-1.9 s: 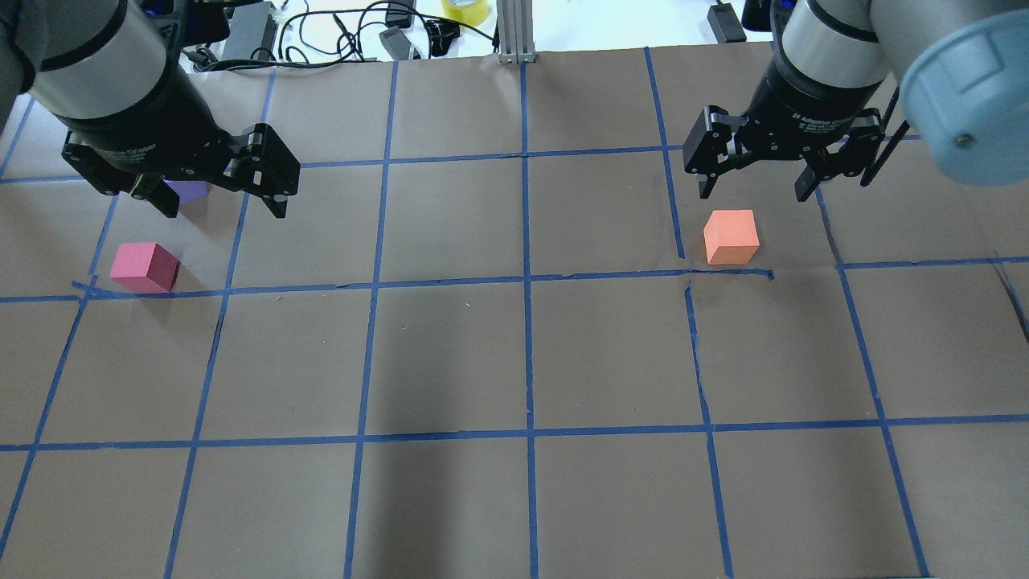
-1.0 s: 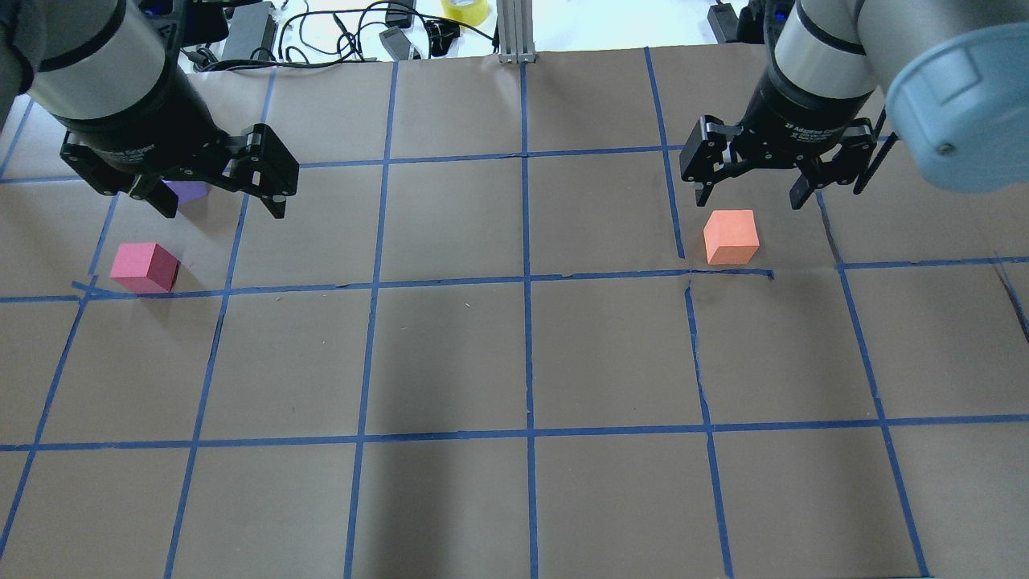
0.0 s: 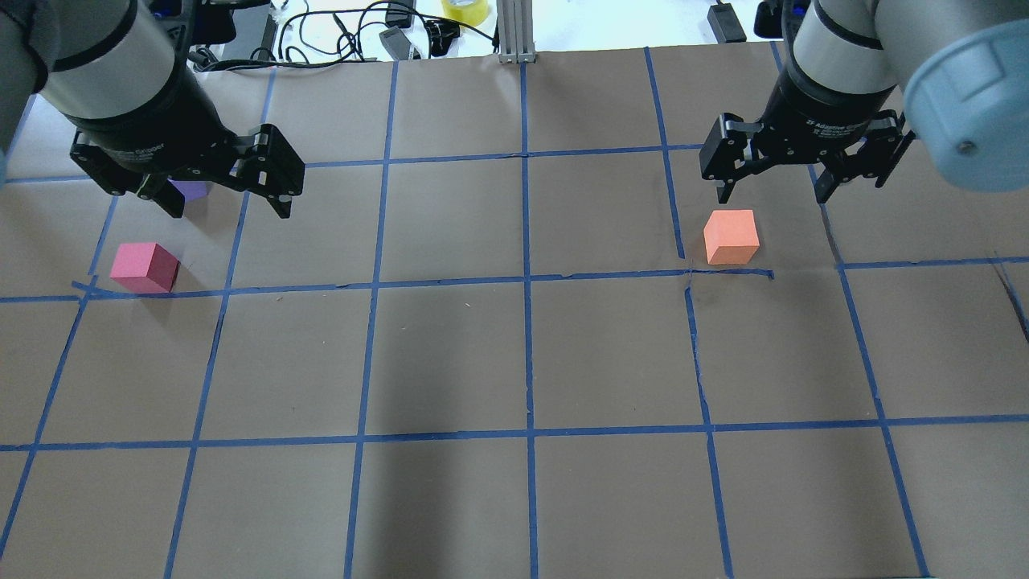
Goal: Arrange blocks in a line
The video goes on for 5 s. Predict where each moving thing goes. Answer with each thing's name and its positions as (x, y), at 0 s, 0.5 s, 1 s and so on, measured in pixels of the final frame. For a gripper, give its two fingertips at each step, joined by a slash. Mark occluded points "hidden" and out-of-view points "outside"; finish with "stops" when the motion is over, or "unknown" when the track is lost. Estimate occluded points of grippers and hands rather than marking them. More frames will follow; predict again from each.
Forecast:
orange block: (732, 236) (732, 236) (732, 236) (732, 236) (731, 235) (731, 233) (730, 230) (673, 176) (562, 190) (502, 214) (486, 228)
robot's left gripper: (186, 210)/(283, 209) (215, 199)/(307, 196) (240, 176)/(326, 170) (241, 179)/(328, 173) (235, 179)/(323, 174) (232, 179)/(321, 175) (230, 179)/(319, 174) (230, 179)/(318, 174) (231, 179)/(319, 175) (228, 184)/(314, 182) (222, 182)/(307, 179)
robot's right gripper: (726, 195)/(815, 195) (750, 181)/(830, 182) (726, 172)/(793, 174) (712, 194)/(773, 194) (704, 219)/(762, 218) (702, 243)/(754, 242) (714, 213)/(749, 213) (656, 176)/(691, 176) (540, 188)/(573, 191) (484, 216)/(516, 220) (463, 221)/(514, 227)

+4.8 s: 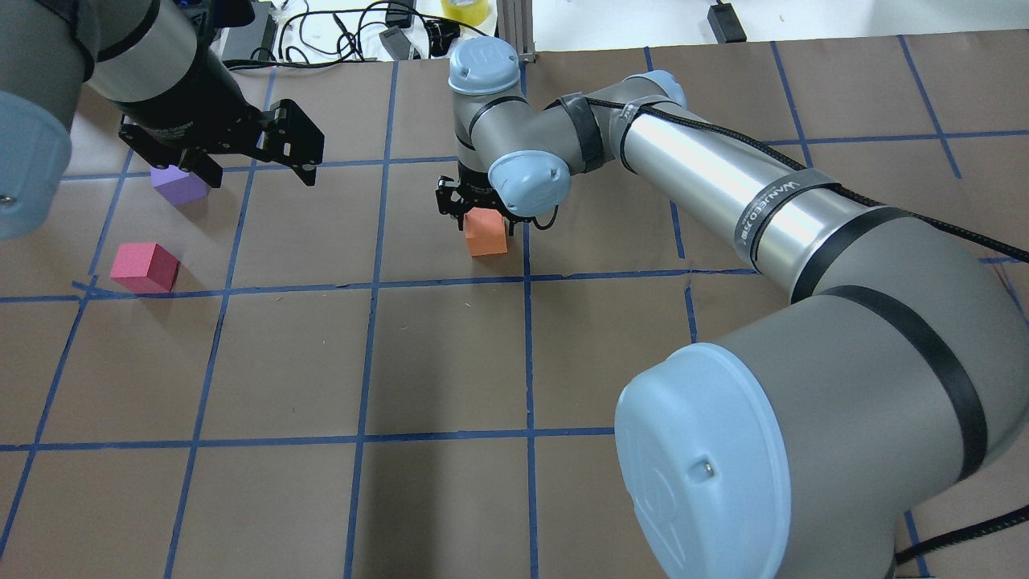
orange block: (486, 228) (486, 228) (486, 228) (486, 228) (486, 228) (486, 228) (486, 228) (468, 211) (449, 192) (417, 175) (310, 171)
robot's left gripper: (224, 181)/(309, 178) (217, 185)/(303, 183) (244, 186)/(322, 184) (313, 169)/(378, 165) (395, 156)/(454, 153) (440, 173)/(494, 169) (458, 211)/(511, 208) (456, 229)/(505, 225) (465, 218)/(494, 215) (401, 164)/(432, 159) (265, 143)/(296, 140)
robot's right gripper: (471, 225)/(509, 229) (469, 198)/(526, 206) (536, 149)/(604, 156) (618, 159)/(697, 152) (665, 184)/(745, 173) (715, 176)/(798, 165) (725, 168)/(810, 160) stops

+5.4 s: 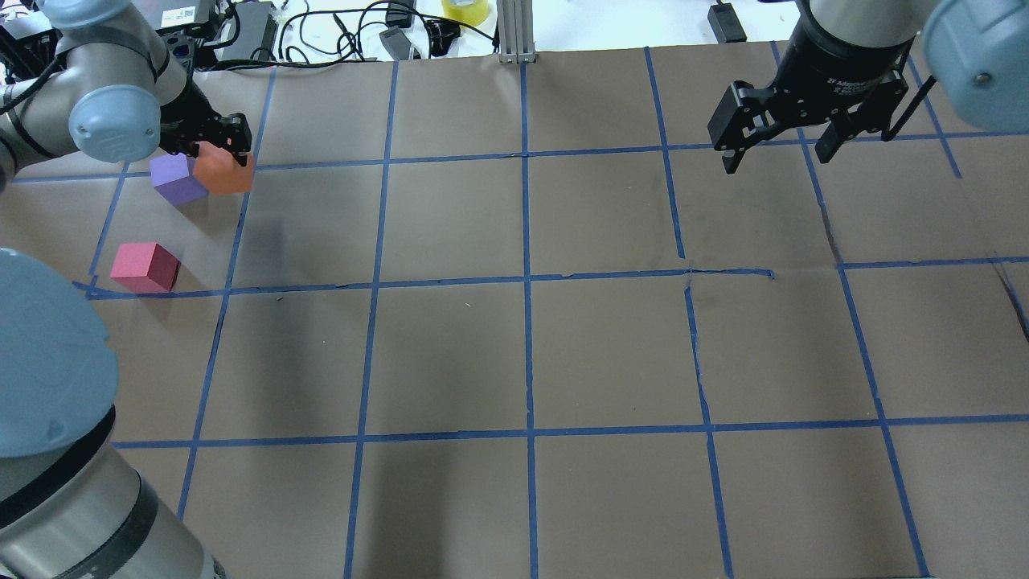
orange block: (223, 167) (185, 189) (176, 204) (161, 216) stops
robot's left gripper: (213, 160)/(244, 159) (173, 184)/(202, 182) (160, 204)/(190, 202) (150, 210)/(179, 209) (143, 215)/(173, 214) (150, 216)/(178, 216) (146, 212)/(174, 212) (148, 212)/(175, 212) (150, 213)/(178, 213) (134, 208)/(181, 208) (112, 188)/(165, 188)
robot's right gripper: (731, 165)/(817, 156) (730, 165)/(815, 157) (726, 168)/(810, 160) (724, 167)/(807, 159) (723, 165)/(806, 158) (723, 166)/(806, 158) (723, 166)/(805, 158) (723, 166)/(805, 158) (724, 166)/(807, 158) (725, 166)/(807, 158) (719, 184)/(800, 176)

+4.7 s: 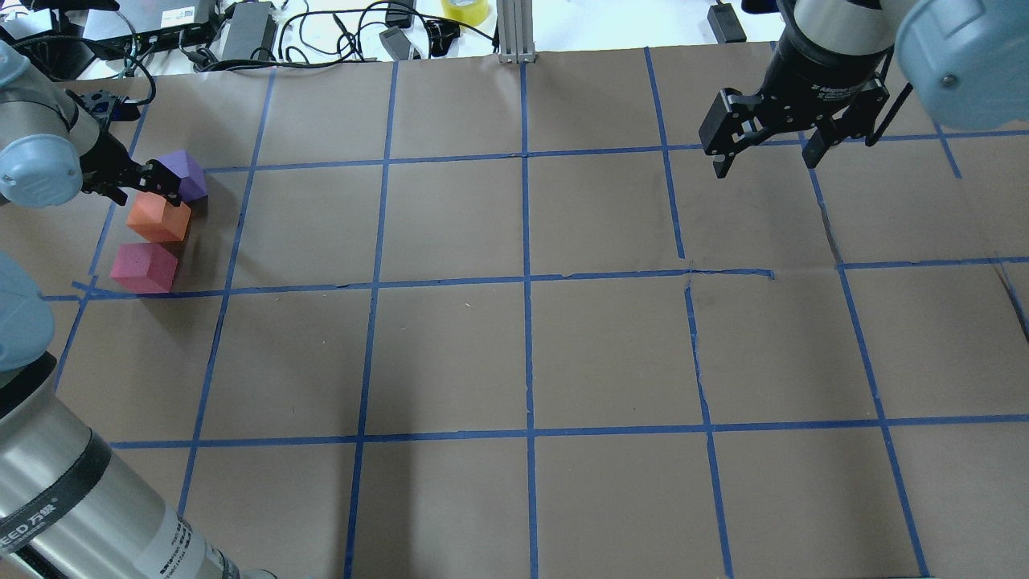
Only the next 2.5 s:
robot's left gripper: (127, 201)/(177, 202) (97, 178)/(153, 178) (95, 169)/(167, 161) (219, 154)/(305, 140) (279, 175)/(367, 175) (261, 162)/(347, 165)
robot's right gripper: (722, 170)/(804, 162) (719, 190)/(799, 182) (724, 199)/(807, 192) (726, 194)/(812, 186) (705, 194)/(793, 186) (710, 190)/(803, 181)

